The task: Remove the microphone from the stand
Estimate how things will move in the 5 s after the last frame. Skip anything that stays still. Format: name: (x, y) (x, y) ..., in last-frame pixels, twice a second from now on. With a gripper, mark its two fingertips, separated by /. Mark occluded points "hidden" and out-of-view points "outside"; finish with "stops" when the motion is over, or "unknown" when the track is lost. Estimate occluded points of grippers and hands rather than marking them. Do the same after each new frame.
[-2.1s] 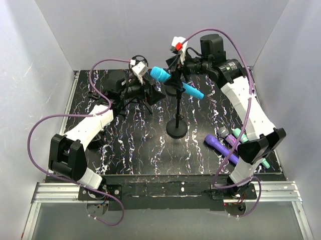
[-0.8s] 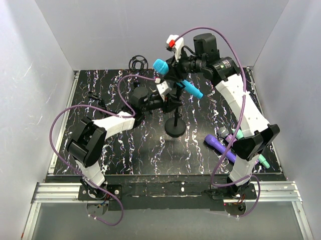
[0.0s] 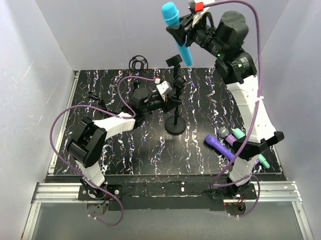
blue microphone: (177, 34) (219, 65) (212, 126) (208, 148) (213, 148) (220, 148) (223, 146) stops
black round-base microphone stand: (176, 109) (176, 109) (176, 109) (176, 109) (176, 109) (176, 109) (176, 109) (174, 107) (171, 106) stops
robot's left gripper: (181, 101)/(182, 102) (172, 89)/(182, 103) (152, 94)/(166, 106) (147, 99)/(160, 111) (147, 104)/(159, 118) (160, 96)/(170, 111) (174, 96)/(181, 105) (181, 96)/(182, 97) (171, 89)/(172, 89) (168, 89)/(170, 89) (168, 89)/(169, 89)
robot's right gripper: (168, 26)/(174, 20) (211, 50)/(219, 46) (202, 123)/(206, 118) (195, 145)/(199, 141) (203, 144)/(207, 141) (203, 143)/(213, 135) (200, 136)/(210, 129) (187, 122)/(195, 116) (177, 109)/(182, 109) (171, 102)/(175, 104) (170, 105)/(172, 106)

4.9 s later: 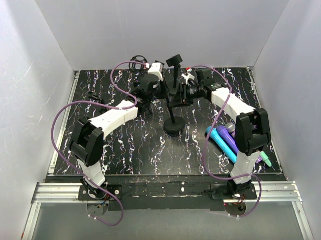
robot's right gripper: (170, 105)/(172, 106) (172, 103)/(172, 103) (171, 107)/(172, 100) (179, 86)/(187, 77) (173, 105)/(177, 107) (170, 106)/(171, 108) (168, 106)/(169, 107) (170, 104)/(170, 104) (166, 104)/(166, 96) (178, 81)/(188, 72) (176, 103)/(182, 105)

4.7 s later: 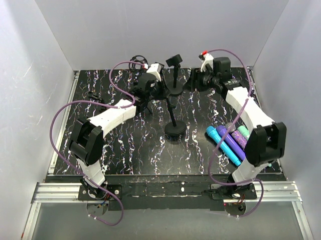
robot's left gripper: (169, 91)/(170, 91) (169, 92)/(170, 92) (169, 92)/(171, 92) (168, 91)/(169, 91) (168, 90)/(170, 90) (169, 91)/(170, 91) (169, 91)/(170, 91) (169, 92)/(171, 92) (169, 92)/(171, 92) (170, 93)/(171, 93) (175, 93)/(176, 94)
robot's right gripper: (182, 88)/(190, 86) (173, 106)/(177, 109) (171, 108)/(172, 109) (167, 102)/(167, 102) (171, 110)/(172, 106) (170, 104)/(179, 97) (175, 105)/(179, 103) (172, 101)/(172, 101) (174, 107)/(175, 103) (175, 108)/(175, 107) (178, 112)/(178, 105)

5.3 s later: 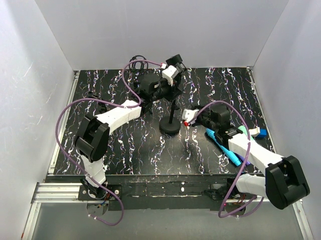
robot's left gripper: (180, 90)/(182, 91) (173, 85)/(184, 96) (154, 92)/(167, 106) (153, 81)/(167, 96) (167, 71)/(176, 84) (172, 73)/(178, 81) (170, 74)/(174, 81) (169, 83)/(173, 89) (168, 90)/(172, 96) (163, 80)/(172, 93) (142, 64)/(159, 74)
robot's right gripper: (189, 113)/(191, 105) (195, 115)/(200, 109) (194, 115)/(201, 109) (182, 91)/(189, 84) (171, 77)/(175, 74) (172, 75)/(173, 75) (169, 76)/(169, 76) (168, 88)/(168, 88) (167, 95)/(167, 95) (167, 92)/(175, 83) (187, 66)/(201, 60)

